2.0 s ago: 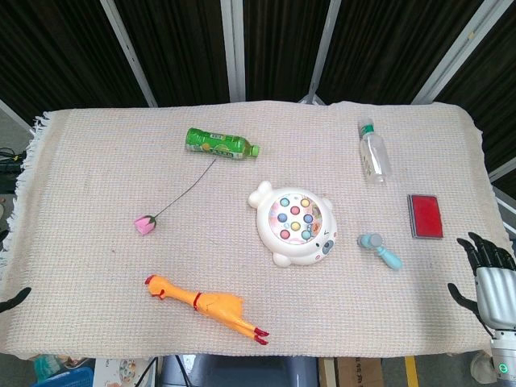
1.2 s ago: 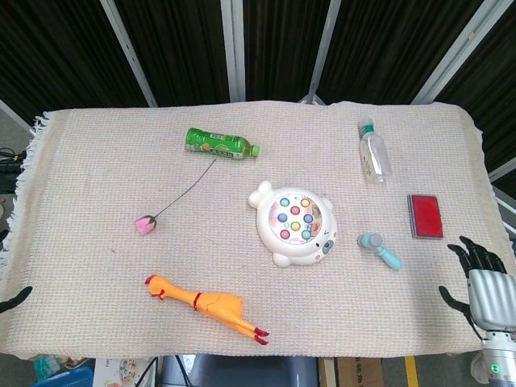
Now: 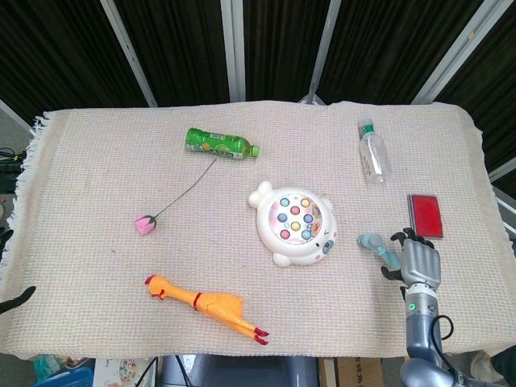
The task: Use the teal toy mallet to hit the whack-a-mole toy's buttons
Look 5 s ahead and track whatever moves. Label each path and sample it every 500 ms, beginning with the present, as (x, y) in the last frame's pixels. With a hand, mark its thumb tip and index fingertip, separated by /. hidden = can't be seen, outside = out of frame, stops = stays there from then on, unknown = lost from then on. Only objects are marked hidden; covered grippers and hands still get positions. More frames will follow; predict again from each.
left robot hand: (35, 288)/(12, 231) (36, 287)/(14, 231) (38, 288)/(17, 231) (39, 287)/(19, 231) (39, 286)/(19, 231) (40, 286)/(19, 231) (42, 286)/(23, 231) (43, 285)/(24, 230) (44, 285)/(27, 231) (48, 287)/(31, 231) (48, 287)/(32, 231)
right robot hand: (382, 268)/(392, 239) (380, 257)/(389, 235) (375, 257)/(384, 236) (371, 256)/(380, 236) (369, 254)/(378, 236) stops

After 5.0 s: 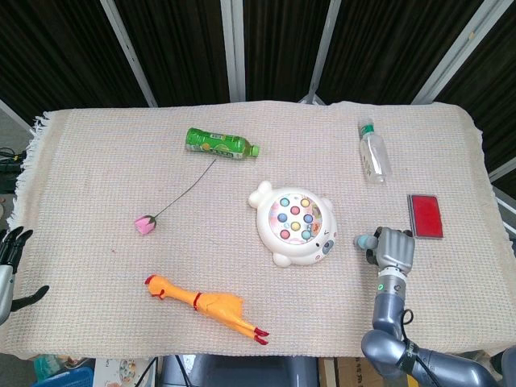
teal toy mallet: (377, 249) (378, 247) (377, 246) (376, 242) (371, 242) (359, 246) (347, 244) (338, 239) (327, 238) (324, 238) (319, 235)
right robot hand: (369, 250)/(376, 239) (369, 249)/(375, 238) (367, 248)/(374, 236) (365, 245)/(373, 233) (361, 245)/(368, 231) (350, 249)/(355, 235) (338, 245)/(343, 231) (329, 242)/(334, 228) (319, 239)/(324, 227) (316, 239)/(319, 227) (310, 237)/(313, 224)

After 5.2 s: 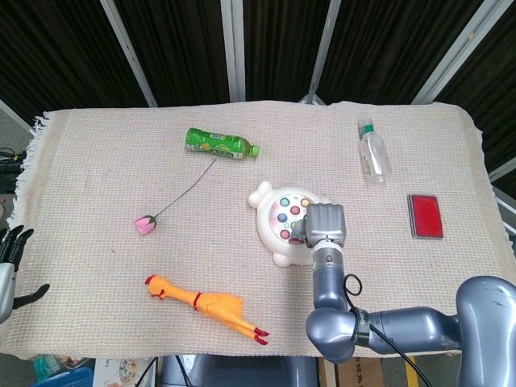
teal toy mallet: (316, 234) (311, 229) (312, 229) (312, 229) (315, 224) (334, 219) (369, 227) (392, 239) (399, 246) (403, 248) (403, 249)
right robot hand: (306, 235)/(310, 223) (300, 231)/(303, 218) (299, 230)/(302, 217) (300, 230)/(303, 217) (303, 226)/(306, 213) (324, 222)/(327, 208) (360, 231)/(364, 216) (382, 243)/(386, 229) (388, 250)/(392, 235) (392, 252)/(396, 238) (393, 254)/(397, 239)

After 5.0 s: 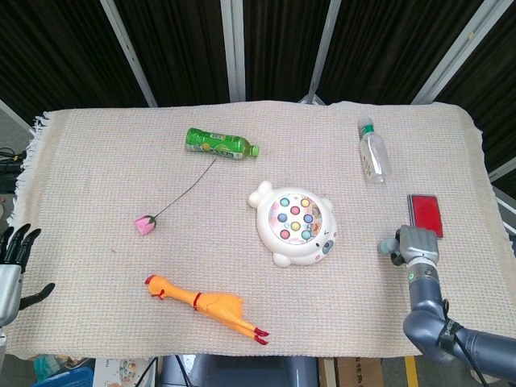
teal toy mallet: (403, 249) (403, 252) (402, 253) (404, 254) (404, 255) (407, 256) stops
right robot hand: (393, 254)/(397, 239) (393, 256)/(397, 242) (396, 257)/(398, 242) (397, 257)/(399, 243) (398, 258)/(400, 244) (400, 260)/(402, 245) (401, 260)/(403, 245) (402, 259)/(404, 247) (403, 259)/(404, 249) (403, 262)/(405, 247) (403, 265)/(406, 245)

